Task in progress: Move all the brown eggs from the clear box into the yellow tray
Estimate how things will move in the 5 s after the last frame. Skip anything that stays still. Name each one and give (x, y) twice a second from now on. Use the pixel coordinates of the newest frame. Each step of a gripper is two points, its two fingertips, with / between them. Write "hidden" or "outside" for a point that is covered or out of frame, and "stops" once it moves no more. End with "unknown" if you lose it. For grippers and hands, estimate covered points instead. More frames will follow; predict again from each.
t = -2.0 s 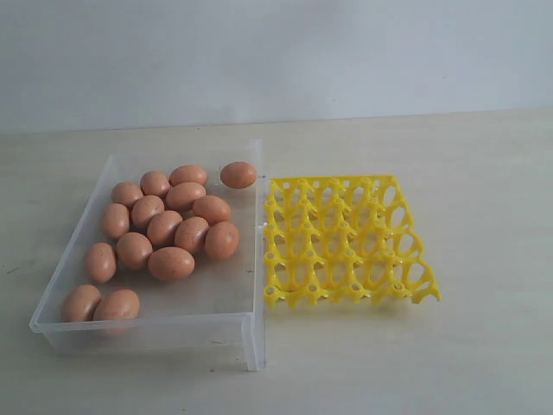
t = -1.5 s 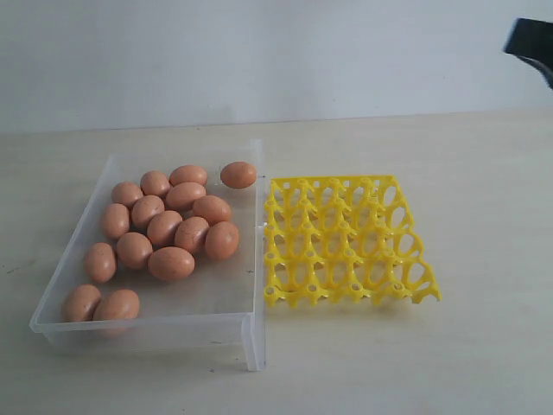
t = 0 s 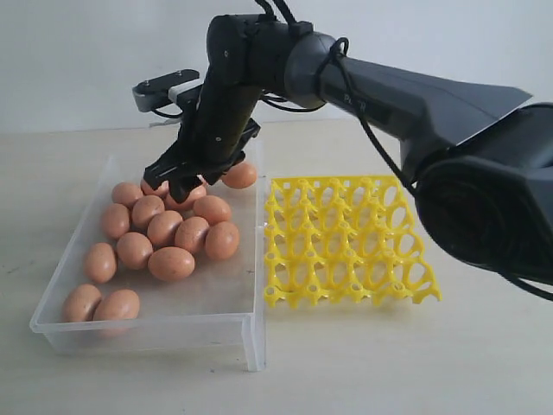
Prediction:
brown egg: (212, 210) (209, 175) (207, 139) (216, 113) (267, 125) (294, 146) (284, 176) (281, 179) hidden hidden (287, 193)
brown egg: (171, 264) (166, 272) (160, 281) (155, 288) stops
robot's right gripper: (177, 198)/(209, 180) (191, 210)/(223, 193) (197, 215)/(225, 198) (189, 107)/(220, 90) (258, 131)/(291, 120) (282, 158)/(313, 152) (268, 177)/(297, 168) (268, 185)/(296, 175) (265, 189)/(303, 176) (280, 130)/(330, 119) (169, 215)/(219, 215)

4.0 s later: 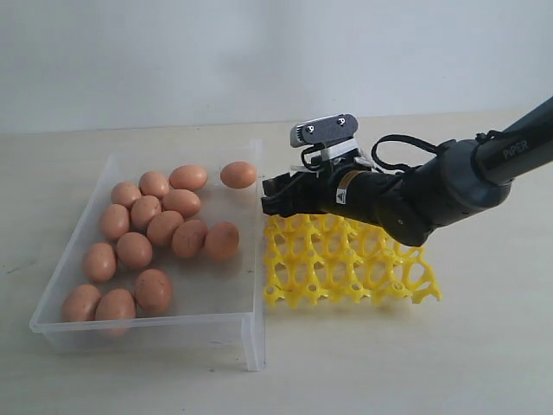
brown egg: hidden hidden (287, 193) (287, 192) (290, 190) (295, 188) stops
brown egg: (222, 240) (222, 240) (222, 240) (222, 240) (226, 239) (224, 220) (260, 186) (326, 151) hidden hidden hidden
brown egg: (153, 290) (153, 290) (153, 290) (153, 290) (161, 290) (172, 288) stops
brown egg: (134, 250) (134, 250) (134, 250) (134, 250) (140, 250) (149, 250) stops
brown egg: (116, 311) (116, 311) (116, 311) (116, 311) (124, 311) (138, 311) stops
brown egg: (147, 212) (147, 212) (147, 212) (147, 212) (151, 209) (156, 205) stops
brown egg: (115, 221) (115, 221) (115, 221) (115, 221) (120, 222) (126, 222) stops
brown egg: (100, 262) (100, 262) (100, 262) (100, 262) (106, 262) (114, 263) stops
brown egg: (81, 306) (81, 306) (81, 306) (81, 306) (89, 306) (100, 306) stops
clear plastic box: (164, 252) (164, 252) (164, 252) (164, 252) (171, 252) (179, 250) stops
yellow egg tray: (344, 241) (344, 241) (344, 241) (344, 241) (350, 239) (358, 235) stops
robot's right gripper: (265, 189)/(303, 176) (280, 130)/(330, 119) (169, 215)/(219, 215) (194, 224)/(244, 224) (196, 244)/(243, 243) (217, 237)/(253, 232) (205, 110)/(242, 102) (317, 140)/(348, 134) (318, 171)/(348, 164) (312, 172)/(350, 162) (324, 156)/(366, 147)

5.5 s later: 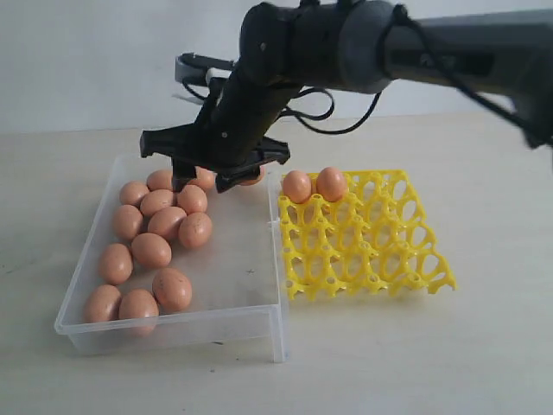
brown egg: (194, 230) (194, 230) (199, 227) (214, 184) (248, 144) hidden hidden (365, 167) (363, 175) (362, 181) (362, 181)
robot's right gripper: (174, 187)/(218, 188) (180, 223)/(221, 228) (182, 219)/(221, 224) (195, 184)/(232, 181) (257, 130)/(292, 122) (342, 137)/(376, 129) (352, 165)/(384, 158) (350, 167)/(381, 159) (346, 167)/(386, 155) (333, 144)/(381, 137) (245, 190)/(290, 175)

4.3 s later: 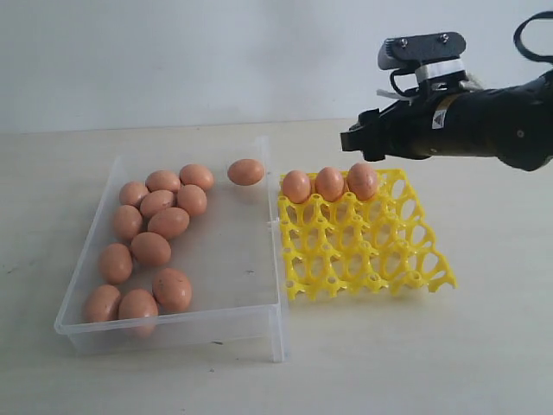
brown egg: (172, 290) (172, 290) (172, 290) (172, 290) (175, 289) (179, 288) (280, 203) (381, 119) (399, 155) (397, 163) (395, 171)
robot's right gripper: (351, 135)/(396, 127) (281, 162)/(329, 151) (203, 216)/(248, 199) (146, 273)/(194, 252) (141, 285)/(186, 260) (158, 297)/(193, 275) (162, 209)/(194, 190) (362, 125)/(396, 117) (385, 162)/(416, 155) (378, 170)/(408, 163) (379, 177)/(412, 170)

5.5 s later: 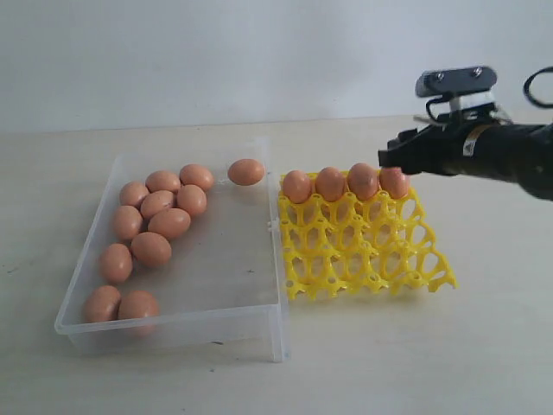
brown egg: (150, 249) (150, 249) (150, 249) (151, 249) (151, 250) (152, 251) (161, 245) (161, 244) (164, 246) (151, 214) (184, 181)
brown egg: (168, 223) (168, 223) (168, 223) (168, 223) (168, 223) (168, 223) hidden (183, 217) (183, 216) (177, 219) (174, 225)
robot's right gripper: (391, 146)/(429, 140) (246, 159)/(283, 150) (124, 244)/(166, 226) (126, 245)/(166, 228) (127, 252)/(167, 234) (124, 260)/(164, 240) (150, 267)/(185, 246) (139, 252)/(174, 232) (139, 250)/(172, 231) (132, 227)/(165, 206) (161, 175)/(196, 155)

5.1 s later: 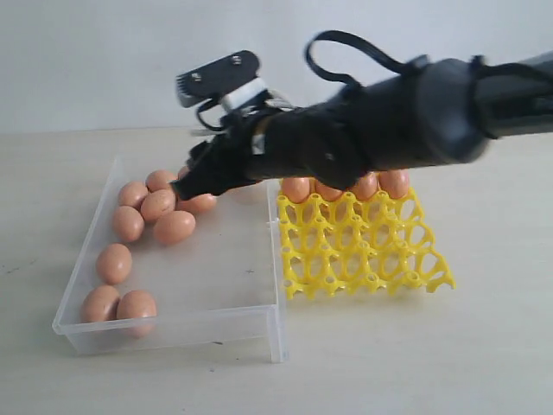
brown egg: (194, 177) (304, 160) hidden hidden (302, 207) stops
brown egg: (137, 313) (137, 313) (137, 313) (137, 313) (137, 313) (137, 313) (144, 309) (153, 288) (182, 205) (283, 141) (335, 143)
robot's right gripper: (190, 167)/(224, 148) (283, 166)/(315, 151) (281, 194)/(312, 179) (281, 194)/(312, 179) (280, 151)/(325, 142) (123, 280)/(174, 268) (119, 314)/(167, 296) (130, 320)/(170, 302) (146, 212)/(183, 193) (278, 157)/(313, 147) (317, 184)/(350, 178)

